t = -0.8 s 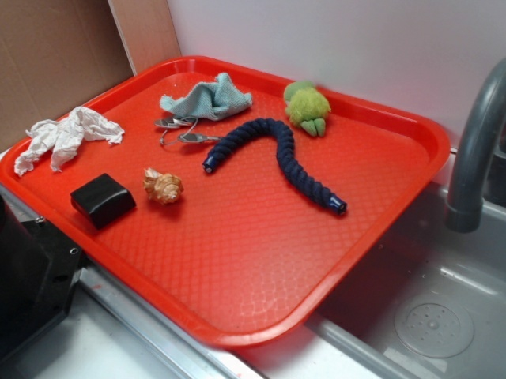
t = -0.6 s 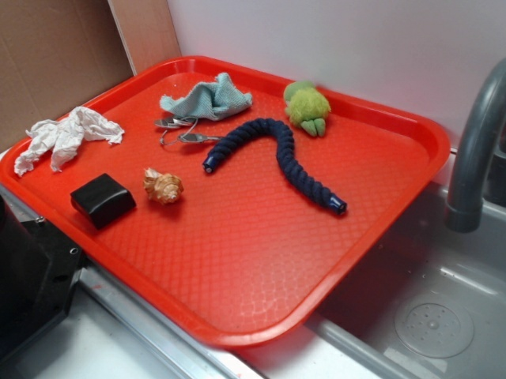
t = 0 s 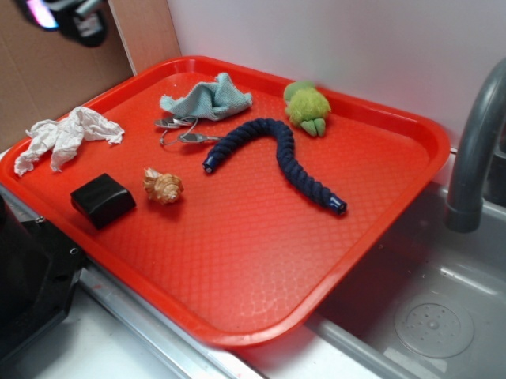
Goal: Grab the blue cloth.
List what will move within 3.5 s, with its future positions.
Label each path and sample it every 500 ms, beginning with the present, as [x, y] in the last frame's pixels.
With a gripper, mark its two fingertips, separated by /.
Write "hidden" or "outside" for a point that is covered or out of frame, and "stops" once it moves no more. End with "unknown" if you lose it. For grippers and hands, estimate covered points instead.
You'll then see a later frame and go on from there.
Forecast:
light blue cloth: [208, 99] [208, 99] [208, 99] [208, 100] [201, 102] [160, 70] [108, 11] [96, 3]
robot's right gripper: [39, 25]/[76, 37] [130, 57]/[158, 68] [166, 79]/[192, 95] [210, 89]/[237, 109] [236, 102]/[256, 118] [203, 82]/[215, 89] outside outside

